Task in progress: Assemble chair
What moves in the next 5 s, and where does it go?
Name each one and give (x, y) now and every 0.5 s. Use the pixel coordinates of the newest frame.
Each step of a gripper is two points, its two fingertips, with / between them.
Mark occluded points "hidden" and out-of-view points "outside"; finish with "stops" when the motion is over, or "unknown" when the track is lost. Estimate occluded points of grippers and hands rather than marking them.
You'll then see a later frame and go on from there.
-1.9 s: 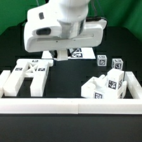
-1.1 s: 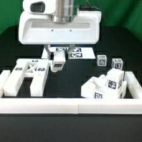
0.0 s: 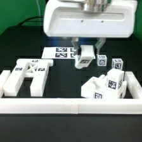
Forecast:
white chair leg: (85, 57) (91, 59) (94, 59) (93, 61) (91, 61) (90, 65) (92, 67) (92, 69) (92, 70) (92, 71) (91, 74)
gripper: (77, 55)/(88, 55) (86, 54)/(98, 54) (88, 55)/(100, 55) (87, 56)/(100, 56) (86, 56)/(98, 56) (82, 58)/(94, 58) (86, 60)/(99, 60) (88, 61)/(100, 62) (86, 62)/(98, 63) (87, 63)/(99, 63) (86, 66)/(98, 67)

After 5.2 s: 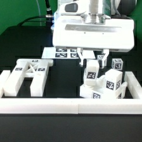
white chair leg: (91, 74) (91, 75) (91, 75) (91, 75) (91, 75) (91, 75) (91, 75) (89, 76) (88, 76) (92, 76) (96, 76)
white chair seat with attached leg: (104, 88) (103, 88) (103, 88) (103, 88) (103, 88) (103, 88) (103, 88) (102, 88) (103, 88) (108, 87) (114, 87)
gripper: (86, 67)/(98, 67) (85, 67)/(97, 68) (78, 67)/(103, 69) (77, 61)/(104, 63) (78, 64)/(104, 65) (78, 66)/(104, 65) (76, 69)/(102, 67) (79, 69)/(97, 68) (82, 69)/(94, 68) (85, 68)/(96, 69) (89, 67)/(99, 70)

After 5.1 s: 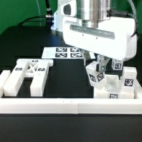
white chair leg: (97, 76) (100, 77) (101, 77) (103, 77) (104, 77) (104, 77) (103, 77) (101, 77) stops
gripper: (90, 67)/(99, 70) (95, 67)/(100, 71) (97, 67)/(101, 71) (91, 65)/(106, 73) (88, 67)/(112, 73) (89, 69)/(116, 72) (93, 70)/(112, 71) (96, 70)/(108, 72) (96, 70)/(105, 73) (98, 70)/(103, 74) (99, 70)/(102, 74)

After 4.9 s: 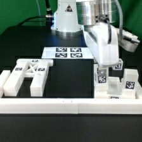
white chair leg: (101, 78) (102, 78) (102, 78) (102, 78) (102, 78) (102, 78) (99, 79) (99, 79) (103, 80) (105, 80) (105, 80)
gripper: (99, 70)/(102, 74) (98, 68)/(105, 77) (92, 69)/(111, 76) (90, 70)/(115, 74) (89, 71)/(115, 71) (95, 72)/(108, 72) (94, 72)/(105, 74) (95, 71)/(103, 75) (102, 71)/(106, 75) (98, 69)/(109, 78) (92, 70)/(114, 76)

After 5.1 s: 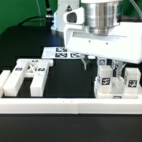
white chair leg: (105, 80) (105, 80) (105, 80) (103, 80) (101, 80) (103, 80) (104, 80) stops
gripper: (91, 70)/(114, 76) (89, 72)/(116, 74) (91, 73)/(116, 74) (98, 73)/(110, 74) (98, 72)/(109, 74) (102, 72)/(109, 76) (103, 71)/(109, 77) (99, 70)/(115, 78) (95, 71)/(119, 76) (93, 73)/(119, 75) (90, 74)/(116, 74)

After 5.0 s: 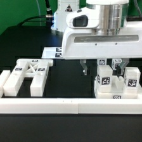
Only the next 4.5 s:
gripper: (90, 74)/(116, 74) (97, 74)/(109, 74) (97, 74)/(108, 75) (99, 73)/(109, 76) (101, 72)/(107, 77) (100, 71)/(111, 79) (94, 71)/(116, 78) (92, 73)/(118, 77) (89, 75)/(116, 75) (92, 76)/(113, 75)

